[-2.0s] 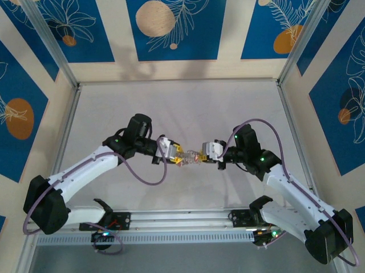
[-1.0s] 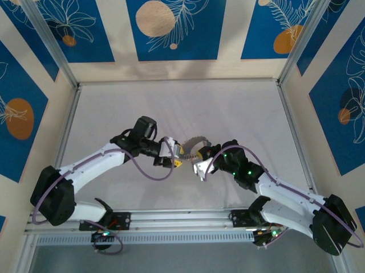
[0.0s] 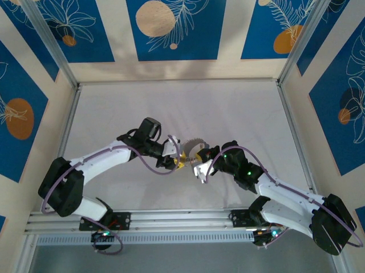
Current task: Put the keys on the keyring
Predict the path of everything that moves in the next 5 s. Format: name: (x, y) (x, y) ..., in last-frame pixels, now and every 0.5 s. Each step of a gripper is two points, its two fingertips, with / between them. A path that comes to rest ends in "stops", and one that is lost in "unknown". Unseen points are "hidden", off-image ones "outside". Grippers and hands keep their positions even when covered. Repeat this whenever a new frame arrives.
metal keyring disc with tagged keys: (194, 151) (193, 151) (192, 152) (191, 152) (190, 153) (190, 153) (190, 154) (190, 154) (189, 153) stops
robot's left gripper: (185, 158)/(184, 166) (185, 147)/(186, 153) (186, 151)/(188, 153) (184, 156)/(186, 157) (184, 156)/(186, 157) (184, 158)/(186, 160) (186, 160)/(187, 160) (187, 161)/(187, 161) (183, 154)/(183, 161) (178, 146)/(179, 159) (180, 147)/(181, 152)

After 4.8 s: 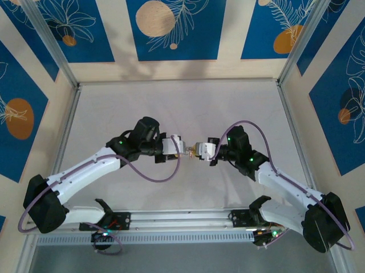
metal keyring disc with tagged keys: (186, 152) (186, 152) (186, 152) (187, 154) (188, 155) (190, 152) (189, 146) (190, 146) (190, 145) (190, 146) (188, 150)
robot's left gripper: (181, 147)/(181, 153) (180, 147)/(180, 152) (180, 144)/(180, 150) (182, 147)/(182, 150) (182, 150)/(183, 151) (184, 146)/(184, 146) (184, 141)/(184, 141) (184, 141)/(185, 141) (185, 140)/(185, 141) (184, 141)/(185, 141) (184, 136)/(186, 144)
robot's right gripper: (192, 149)/(192, 149) (193, 149)/(193, 149) (194, 148)/(194, 148) (194, 150)/(194, 150) (194, 151)/(195, 148) (196, 147)/(200, 137) (197, 147)/(201, 140) (194, 143)/(196, 140) (192, 142)/(193, 139) stops

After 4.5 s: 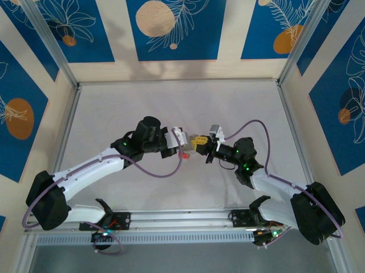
metal keyring disc with tagged keys: (190, 146) (188, 150) (187, 154) (185, 158) (184, 159) (184, 159) (182, 158) (181, 155) stops
robot's left gripper: (184, 141)/(185, 141) (184, 136)/(186, 144) (178, 137)/(181, 147) (180, 144)/(181, 151) (183, 148)/(183, 148) (182, 146)/(182, 146) (182, 148)/(182, 148) (179, 144)/(179, 148) (180, 140)/(181, 145) (180, 143)/(180, 148) (172, 140)/(173, 148)
robot's right gripper: (192, 140)/(192, 140) (191, 140)/(191, 140) (190, 142)/(190, 142) (187, 147)/(187, 147) (185, 148)/(185, 148) (186, 149)/(186, 145) (184, 149)/(184, 146) (185, 145)/(185, 144) stops

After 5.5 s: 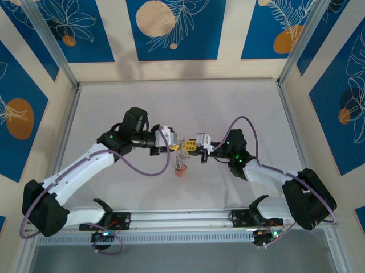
robot's left gripper: (178, 139)/(178, 145) (179, 144)/(179, 149) (178, 147)/(178, 147) (178, 145)/(178, 145) (178, 142)/(178, 147) (176, 142)/(176, 147) (180, 144)/(179, 148) (177, 144)/(177, 144) stops

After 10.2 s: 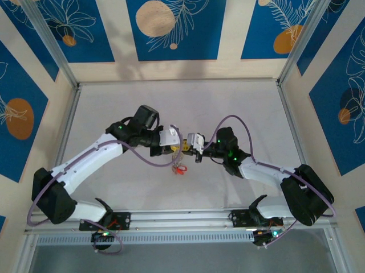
metal keyring disc with tagged keys: (177, 156) (179, 156) (178, 156) (179, 158) (177, 158) (177, 157) (176, 156) (161, 155) (132, 147) (119, 138) (106, 128)
robot's left gripper: (175, 145)/(175, 149) (174, 146)/(174, 150) (176, 145)/(176, 149) (176, 149)/(176, 149) (176, 149)/(176, 150) (176, 149)/(176, 149) (174, 147)/(174, 147) (157, 145)/(157, 145) (126, 135)/(126, 135) (89, 115)/(89, 115) (85, 112)/(85, 112)
robot's right gripper: (178, 145)/(178, 145) (179, 145)/(179, 145) (178, 147)/(178, 146) (178, 148)/(178, 147) (177, 148)/(177, 148) (177, 147)/(177, 147) (176, 147)/(178, 139) (174, 150)/(177, 135) (157, 138)/(162, 127) (131, 137)/(137, 129) (135, 146)/(144, 136)

